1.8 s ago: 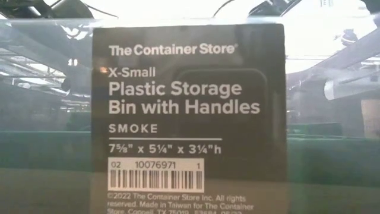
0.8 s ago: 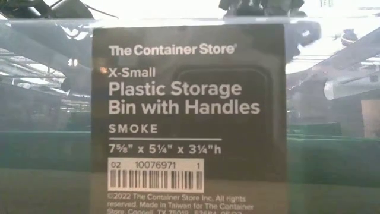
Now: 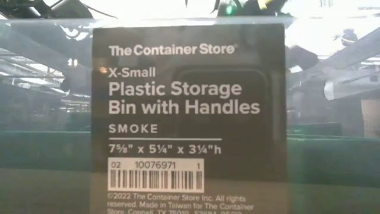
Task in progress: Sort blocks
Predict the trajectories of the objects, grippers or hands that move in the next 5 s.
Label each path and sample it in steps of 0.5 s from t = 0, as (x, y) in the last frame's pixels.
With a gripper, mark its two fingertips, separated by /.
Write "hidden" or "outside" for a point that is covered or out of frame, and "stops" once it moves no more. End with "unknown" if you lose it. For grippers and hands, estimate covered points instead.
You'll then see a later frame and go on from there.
right gripper: (243, 95)/(276, 95) (267, 107)/(294, 107) (279, 122)/(303, 122) (273, 114)/(294, 114) (257, 103)/(275, 103) (217, 92)/(235, 92) (193, 101)/(211, 101) (184, 104)/(208, 104) (193, 100)/(219, 100) (210, 100)/(236, 100) (232, 108)/(257, 108)

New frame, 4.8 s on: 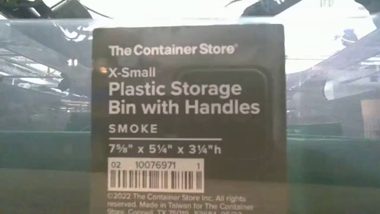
right gripper: (226, 104)/(252, 104) (240, 113)/(263, 113) (255, 122)/(273, 122) (243, 94)/(260, 94) (218, 89)/(237, 89) (185, 97)/(205, 97) (180, 93)/(203, 93) (206, 82)/(233, 82) (258, 98)/(285, 98) (276, 116)/(299, 116) (265, 113)/(284, 113)

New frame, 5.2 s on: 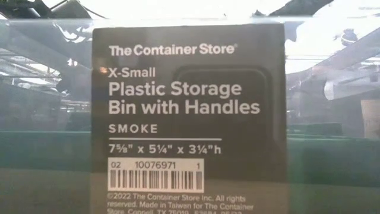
right gripper: (258, 107)/(276, 107) (217, 95)/(235, 95) (193, 104)/(214, 104) (186, 112)/(211, 112) (208, 117)/(235, 117) (230, 119)/(257, 119) (252, 121)/(279, 121) (267, 122)/(292, 122) (277, 122)/(298, 122) (286, 122)/(305, 122) (285, 107)/(302, 107)

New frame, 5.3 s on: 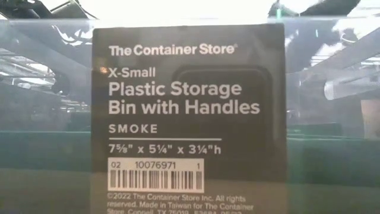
green bin: hidden hidden (199, 28) (136, 90) (98, 127) stops
right gripper: (282, 95)/(300, 95) outside outside outside (204, 75)/(231, 75) (194, 85)/(221, 85) (184, 95)/(211, 95) (211, 93)/(238, 93) (238, 90)/(265, 90) (264, 86)/(290, 86) (286, 87)/(312, 87)

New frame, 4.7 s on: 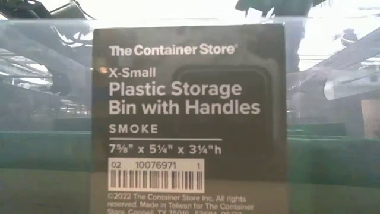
right gripper: (273, 83)/(300, 83) (294, 89)/(321, 89) (303, 101)/(330, 101) (294, 95)/(321, 95) (279, 98)/(306, 98) (270, 110)/(292, 110) (261, 122)/(279, 122) (232, 118)/(249, 118) (202, 113)/(220, 113) (175, 110)/(193, 110) (169, 116)/(193, 116)

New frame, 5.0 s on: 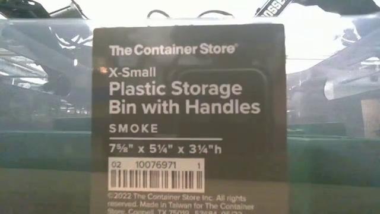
right gripper: (169, 116)/(193, 116) (190, 110)/(217, 110) (232, 104)/(258, 104) (269, 115)/(295, 115) (294, 125)/(315, 125) (291, 122)/(309, 122) (252, 107)/(270, 107) (212, 111)/(230, 111) (172, 116)/(190, 116) (169, 116)/(193, 116) (172, 99)/(198, 99)

